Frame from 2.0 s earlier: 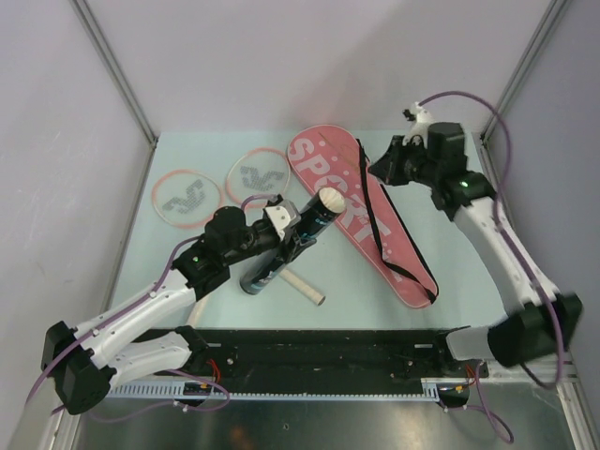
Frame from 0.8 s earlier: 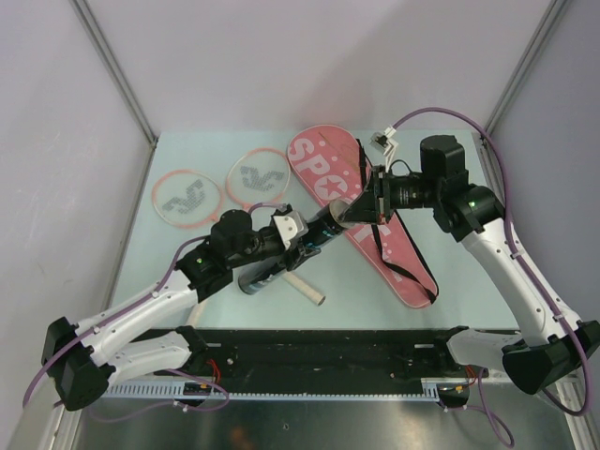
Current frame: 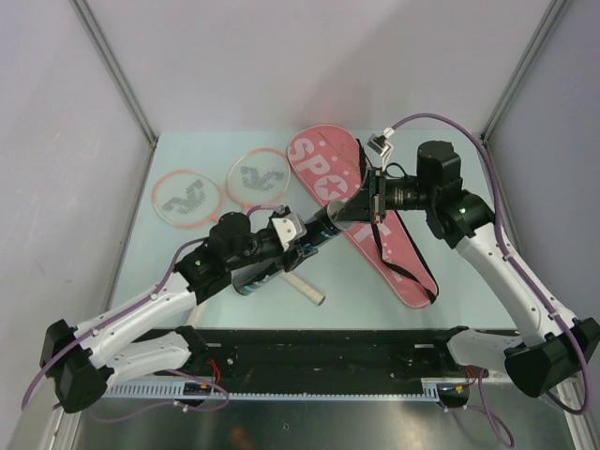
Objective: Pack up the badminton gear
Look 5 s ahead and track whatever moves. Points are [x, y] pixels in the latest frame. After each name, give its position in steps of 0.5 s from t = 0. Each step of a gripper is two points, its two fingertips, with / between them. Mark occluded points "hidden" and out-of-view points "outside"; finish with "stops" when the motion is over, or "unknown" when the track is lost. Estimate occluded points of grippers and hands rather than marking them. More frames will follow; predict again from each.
black shuttlecock tube: [293, 247] [293, 248] [292, 250] [290, 252] [288, 254] [286, 256] [283, 258] [282, 260] [283, 258] [284, 254] [283, 222]
robot's left gripper: [308, 227]/[318, 250] [307, 229]/[318, 252] [305, 229]/[316, 252] [302, 232]/[313, 256] [299, 235]/[309, 260] [297, 238]/[308, 263] [294, 242]/[304, 267] [294, 246]/[303, 272] [291, 239]/[302, 265] [294, 231]/[308, 256] [280, 192]/[300, 209]
robot's right gripper: [331, 218]/[331, 218] [337, 217]/[337, 217] [328, 219]/[328, 219] [323, 224]/[323, 224] [312, 229]/[312, 229] [309, 234]/[309, 234] [302, 243]/[302, 243] [299, 254]/[299, 254] [294, 246]/[294, 247] [316, 230]/[315, 226] [328, 244]/[338, 223]

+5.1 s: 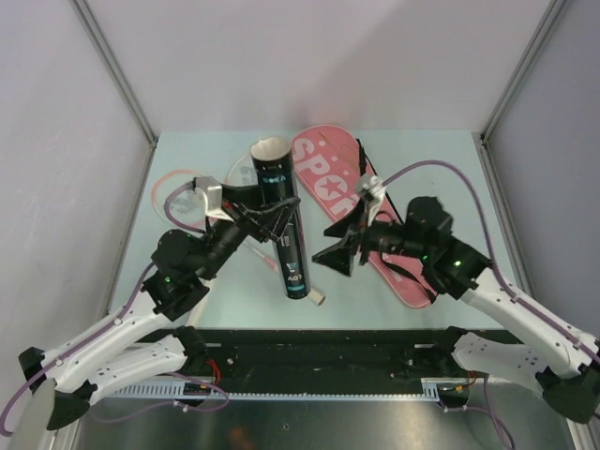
black shuttlecock tube: [283, 217] [291, 210] [319, 199] [419, 164] [442, 164] [444, 172] stops
robot's left gripper: [279, 183]/[298, 196] [284, 171]/[299, 177] [278, 167]/[302, 174] [249, 189]/[284, 203] [250, 201]/[284, 219] [255, 202]/[288, 222] [255, 201]/[288, 221] [256, 202]/[289, 221] [274, 209]/[304, 230] [324, 229]/[347, 246] [340, 231]/[361, 238]
robot's right gripper: [313, 256]/[323, 232] [287, 253]/[300, 226] [308, 221]/[324, 205] [421, 171]/[445, 169] [441, 179]/[462, 174] [442, 187]/[462, 183] [437, 183]/[461, 179] [437, 166]/[466, 163] [386, 180]/[410, 181] [393, 211]/[406, 215] [388, 222]/[390, 223]

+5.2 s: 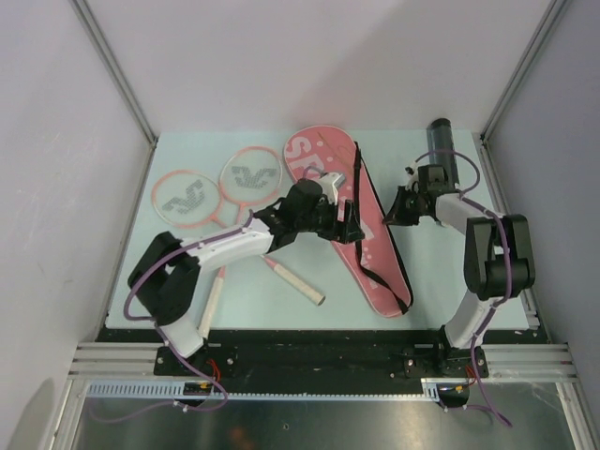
pink racket bag: [351, 214] [351, 203] [351, 193] [351, 201] [350, 207] [349, 212] [355, 212] [361, 216] [375, 216] stops
robot's left gripper: [344, 229]/[364, 235] [358, 229]/[379, 238] [368, 243]/[368, 243] [361, 249]/[361, 249] [360, 249]/[360, 249] [359, 249]/[359, 249] [334, 239]/[350, 244] [337, 216]/[343, 217] [305, 210]/[324, 211] [219, 233]/[240, 230] [222, 252]/[231, 251]
robot's right gripper: [385, 222]/[385, 222] [368, 207]/[368, 207] [362, 212]/[362, 212] [361, 212]/[374, 214] [349, 206]/[357, 206] [341, 194]/[349, 193] [360, 194]/[360, 194] [384, 198]/[384, 198] stops

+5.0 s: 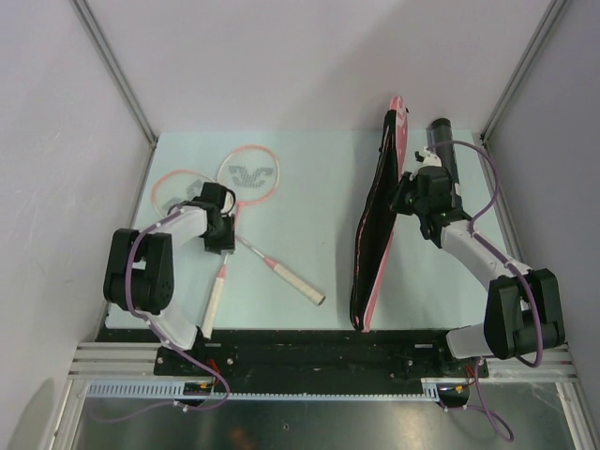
pink racket bag: [378, 216] [376, 210] [377, 204] [380, 197] [383, 191] [384, 188] [378, 194] [375, 201] [371, 207] [362, 210] [360, 207]
pink badminton racket 1: [236, 217] [251, 198] [274, 187] [301, 180] [322, 181] [332, 197] [348, 210] [351, 208] [351, 218] [353, 224] [351, 224]
robot's left gripper: [222, 252]/[231, 251] [234, 239]/[234, 239] [287, 224]/[287, 224] [284, 217]/[284, 217] [293, 227]/[293, 227] [300, 229]/[300, 229] [337, 225]/[337, 225] [348, 215]/[348, 215] [352, 224]/[352, 224] [357, 239]/[362, 241] [341, 247]/[351, 250]
robot's right gripper: [388, 197]/[388, 197] [385, 194]/[385, 194] [388, 184]/[388, 184] [390, 177]/[390, 177] [393, 176]/[393, 176] [391, 175]/[391, 175] [377, 182]/[377, 182] [374, 187]/[374, 187] [370, 186]/[370, 186] [361, 188]/[361, 188] [362, 190]/[362, 190]

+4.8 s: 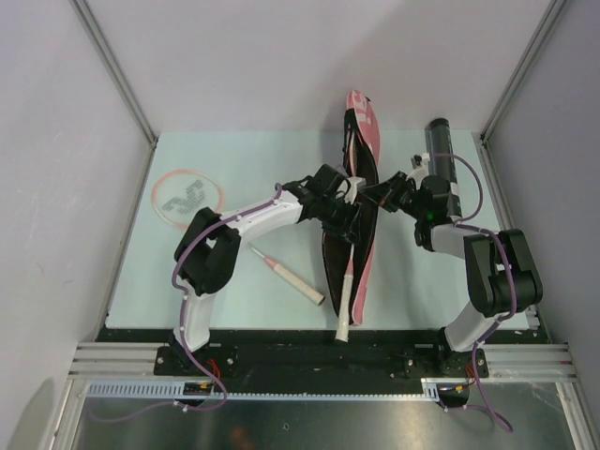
pink racket bag: [354, 212] [369, 198] [359, 206] [357, 209] [360, 213] [362, 216] [362, 218] [361, 218] [361, 218] [358, 210] [357, 201]
pink badminton racket 1: [352, 225] [349, 221] [352, 208] [358, 212] [362, 216] [365, 219] [365, 221] [365, 221] [365, 221] hidden hidden
pink badminton racket 2: [221, 224] [221, 224] [221, 224] [221, 224] [221, 224] [221, 224] [221, 224] [221, 224] [230, 201] [261, 184] [286, 177]
robot's left gripper: [349, 240]/[359, 244] [346, 242]/[346, 242] [358, 212]/[358, 212] [358, 212]/[367, 213] [325, 195]/[341, 196] [237, 237]/[258, 216] [237, 250]/[248, 234] [242, 244]/[247, 236] [244, 235]/[244, 235] [254, 209]/[254, 209] [288, 223]/[288, 223]
robot's right gripper: [361, 189]/[361, 189] [366, 189]/[366, 189] [361, 191]/[361, 191] [367, 192]/[367, 192] [371, 196]/[371, 196] [373, 198]/[373, 198] [372, 200]/[372, 200] [370, 200]/[370, 200] [370, 200]/[370, 200] [368, 197]/[368, 197] [364, 182]/[364, 182]

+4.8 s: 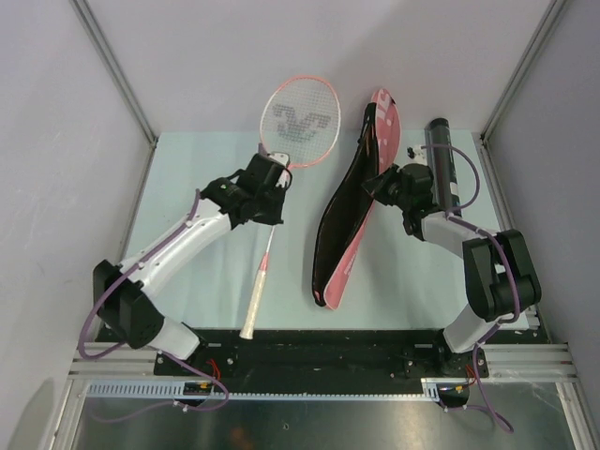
pink racket bag: [356, 202] [358, 198] [359, 195] [361, 192] [363, 189] [369, 184] [372, 180] [360, 188] stops
pink badminton racket 2: [285, 177] [290, 178] [294, 178] [303, 183] [316, 195] [313, 202] [314, 210] [323, 214] [326, 223] [323, 225] [325, 233]
robot's left gripper: [278, 218]/[278, 218] [294, 224]/[294, 224] [281, 221]/[281, 221] [279, 218]/[279, 218] [287, 227]/[287, 227] [284, 232]/[284, 232] [293, 230]/[293, 230] [309, 238]/[309, 238] [304, 257]/[304, 257] [312, 248]/[312, 248] [317, 252]/[317, 252]
robot's right gripper: [365, 183]/[365, 183] [366, 181]/[366, 181] [374, 178]/[374, 178] [373, 173]/[373, 173] [374, 174]/[374, 174] [381, 169]/[381, 169] [375, 166]/[375, 166] [361, 175]/[361, 175] [360, 176]/[360, 176] [365, 175]/[365, 175] [365, 174]/[365, 174]

